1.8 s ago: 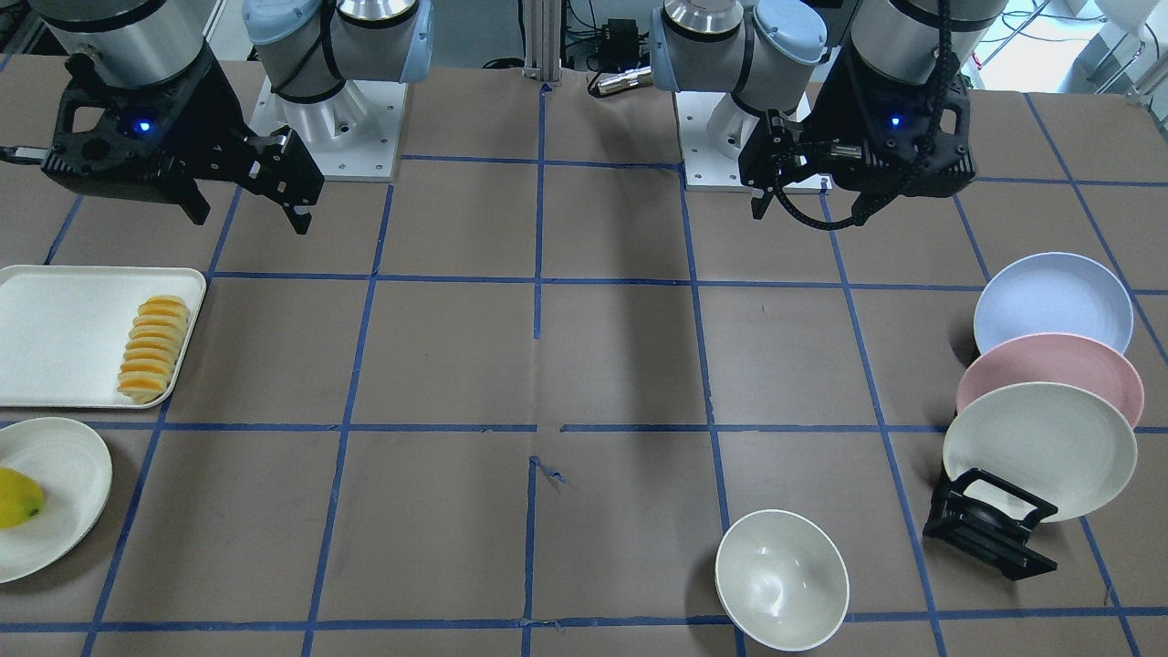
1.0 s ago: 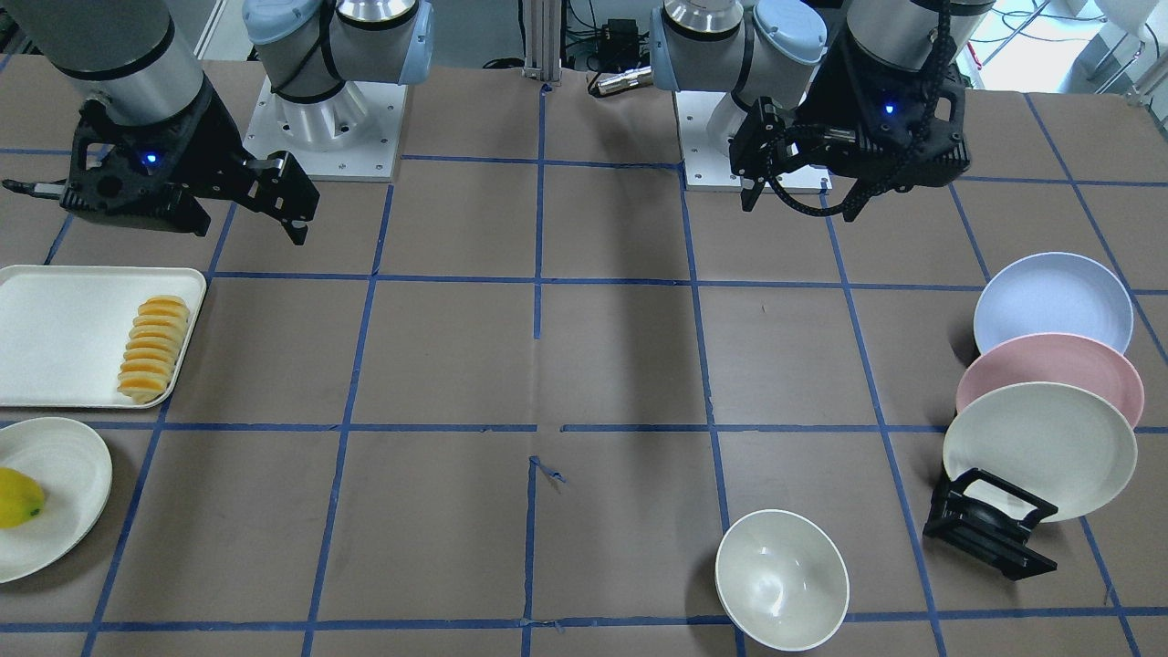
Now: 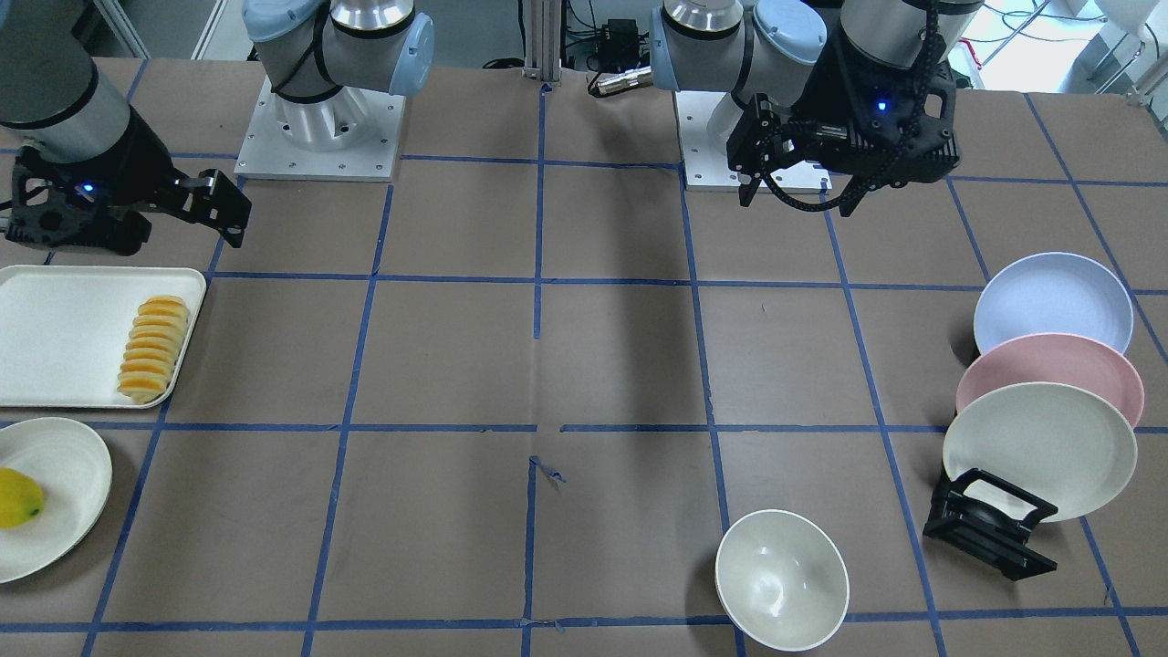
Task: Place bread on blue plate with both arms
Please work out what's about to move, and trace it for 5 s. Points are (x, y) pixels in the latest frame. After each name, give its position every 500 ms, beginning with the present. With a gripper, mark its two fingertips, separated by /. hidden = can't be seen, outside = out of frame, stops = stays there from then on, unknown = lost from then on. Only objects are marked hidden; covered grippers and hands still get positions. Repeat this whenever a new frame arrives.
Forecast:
ridged yellow bread: (153, 349) (153, 349) (153, 349) (153, 349) (153, 349) (153, 349) (153, 349) (152, 349) (149, 349) (126, 342) (94, 333)
robot's left gripper: (839, 209)/(749, 200) (840, 209)/(750, 199) (936, 225)/(853, 217) (1098, 241)/(1026, 240) outside/(1122, 250) (1156, 260)/(1109, 282) (1136, 274)/(1105, 307) (1112, 269)/(1082, 301) (1103, 276)/(1081, 299) (1092, 289)/(1092, 289) (1109, 291)/(1108, 292)
robot's right gripper: (243, 242)/(157, 236) (158, 242)/(71, 232) (129, 289)/(49, 283) (121, 298)/(42, 293) (136, 322)/(61, 321) (142, 339)/(69, 340) (154, 347)/(85, 347) (165, 351)/(99, 352) (167, 351)/(112, 351) (144, 350)/(133, 350) (97, 341)/(90, 340)

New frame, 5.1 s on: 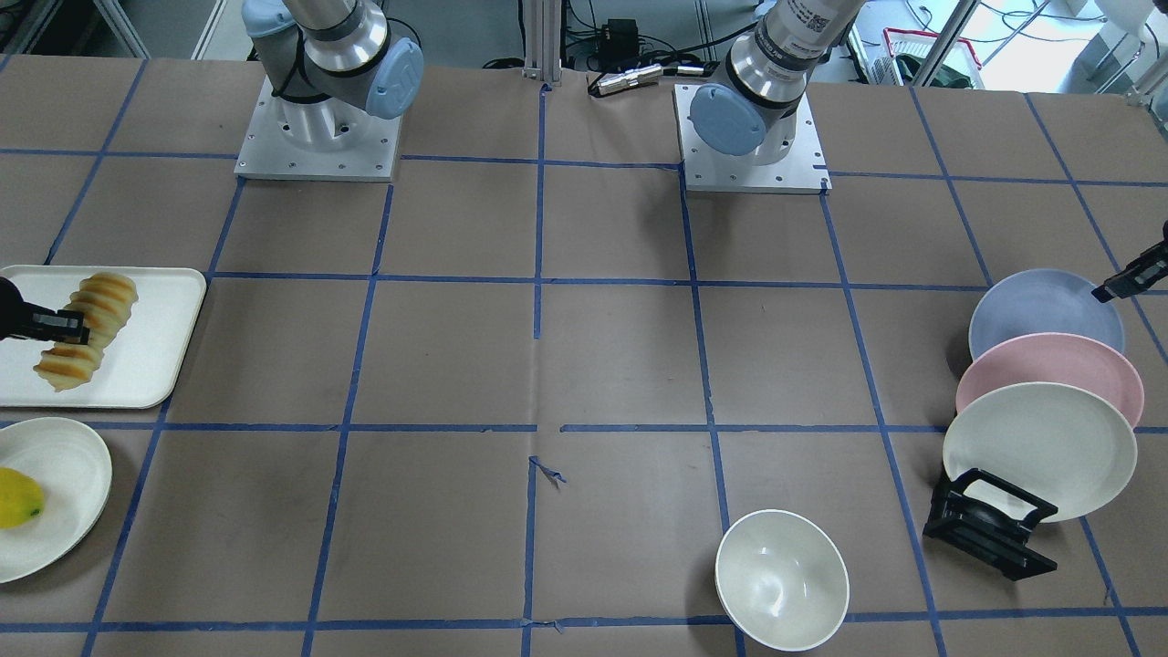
ridged yellow bread: (86, 330) (119, 324) (153, 318) (192, 312) (246, 306) (261, 303) (264, 302) stops
blue plate: (1046, 325) (1046, 325) (1046, 325) (1046, 325) (1046, 325) (1046, 325) (1047, 325) (1048, 325) (1054, 318) (1074, 290) (1038, 217)
robot's left gripper: (1108, 290)/(1103, 295) (1101, 293)/(1091, 307) (1101, 287)/(1091, 302) (1090, 288)/(1080, 303) (1099, 281)/(1087, 299) (1094, 280)/(1080, 300) (1094, 286)/(1083, 300) (1089, 291)/(1088, 294) (1102, 290)/(1102, 290) (1125, 254)/(1125, 254) (1098, 168)/(1098, 168)
robot's right gripper: (86, 336)/(79, 336) (73, 330)/(67, 329) (120, 327)/(114, 326) (189, 318)/(183, 317) (246, 311)/(240, 309) (259, 308)/(253, 306) (266, 305)/(260, 304) stops

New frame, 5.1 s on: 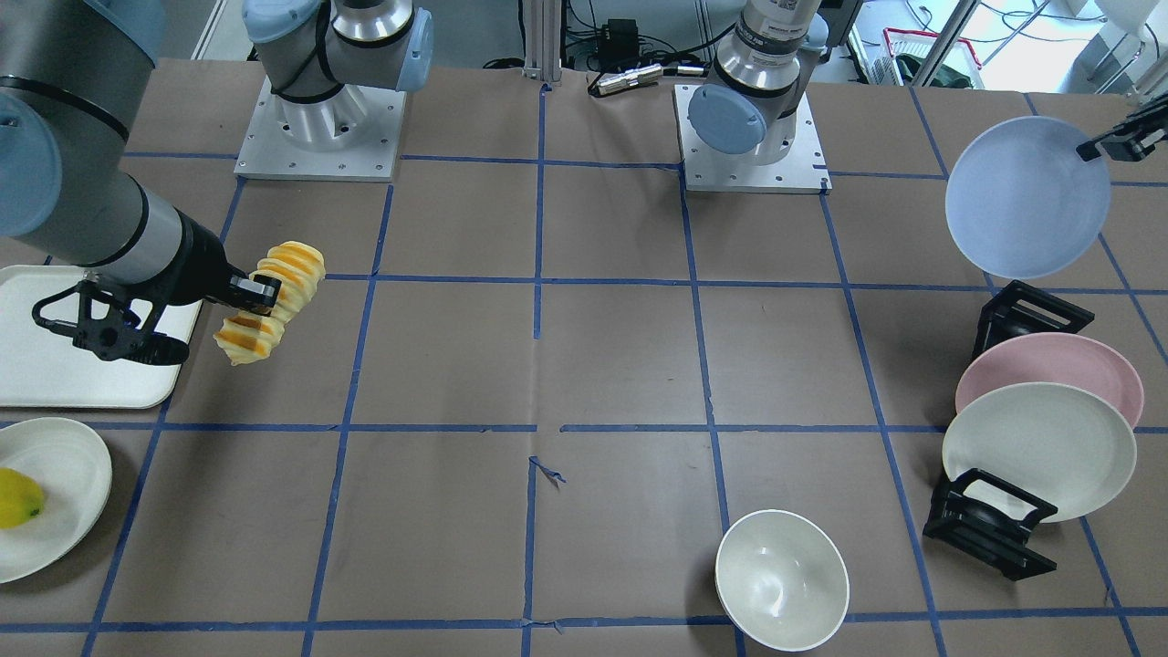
ridged yellow bread: (270, 303) (276, 305) (283, 307) (318, 317) (372, 330) (444, 347) (495, 362) (542, 377) (537, 390) stops
blue plate: (1027, 197) (866, 254) (709, 309) (602, 347) (537, 376) (535, 385) stops
robot's left gripper: (1080, 155)/(1080, 155) (958, 175)/(958, 175) (775, 298)/(775, 298) (634, 359)/(634, 359) (605, 381)/(605, 381) (678, 386)/(624, 380) (762, 311)/(687, 302) (806, 209)/(722, 200) (818, 219)/(732, 212) (827, 233)/(738, 226) (825, 235)/(736, 228)
robot's right gripper: (269, 307)/(262, 306) (270, 302)/(263, 301) (283, 311)/(277, 310) (312, 320)/(305, 319) (372, 336)/(365, 335) (448, 352)/(441, 351) (511, 364)/(505, 364) (549, 374)/(542, 374) (573, 372)/(521, 374) (563, 370)/(495, 372) (448, 339)/(371, 335)

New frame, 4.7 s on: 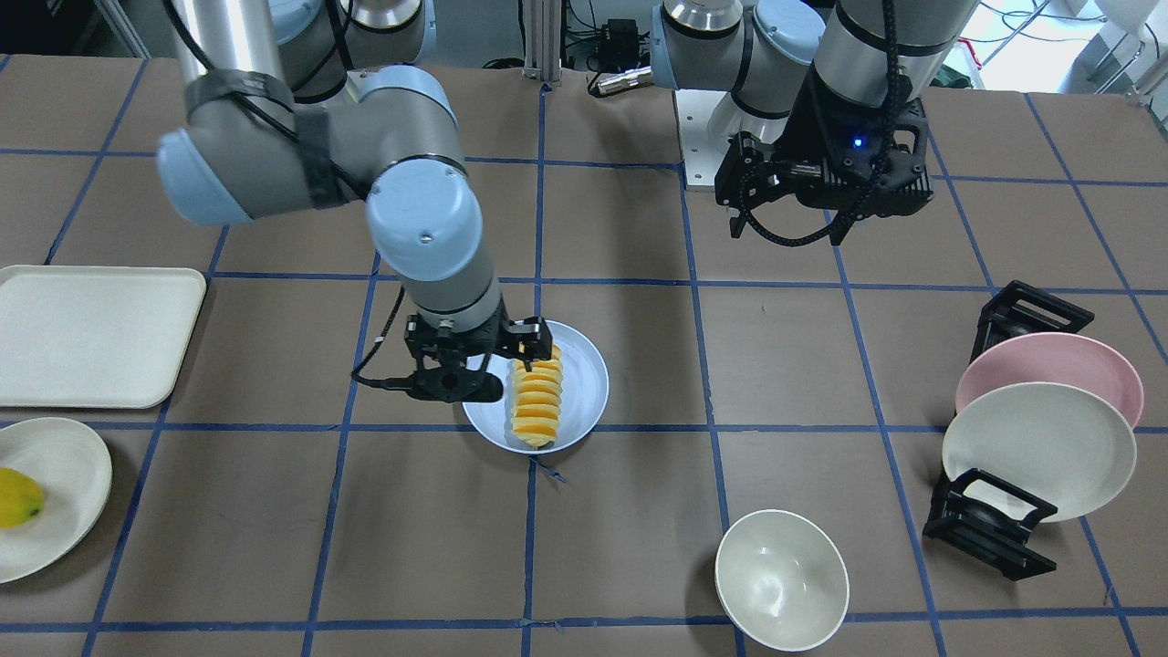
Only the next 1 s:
robot's right gripper: (528, 362)/(456, 361) (395, 311)/(315, 304) (333, 239)/(248, 226)

